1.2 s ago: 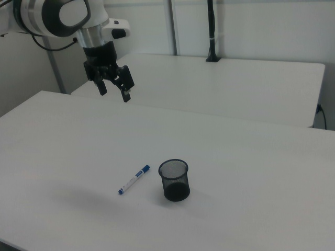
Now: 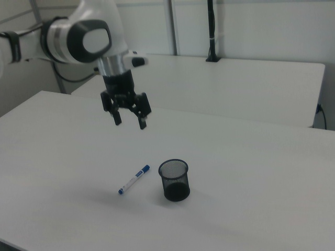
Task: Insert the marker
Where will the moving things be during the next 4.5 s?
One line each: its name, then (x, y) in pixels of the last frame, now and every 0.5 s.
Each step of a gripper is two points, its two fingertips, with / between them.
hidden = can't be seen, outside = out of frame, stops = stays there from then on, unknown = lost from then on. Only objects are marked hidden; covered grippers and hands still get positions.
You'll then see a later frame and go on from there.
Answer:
blue and white marker: (134, 180) (134, 180) (134, 176) (134, 173) (149, 167) (168, 160) (181, 157) (179, 167) (176, 171) (173, 175)
gripper: (143, 127)/(120, 123) (155, 156)/(136, 149) (155, 173)/(138, 165) (149, 169)/(146, 167) (161, 120)/(157, 118) (192, 119)/(188, 117) (193, 140)/(189, 139) (193, 147)/(187, 145) (198, 132)/(179, 122) (164, 102)/(149, 90)

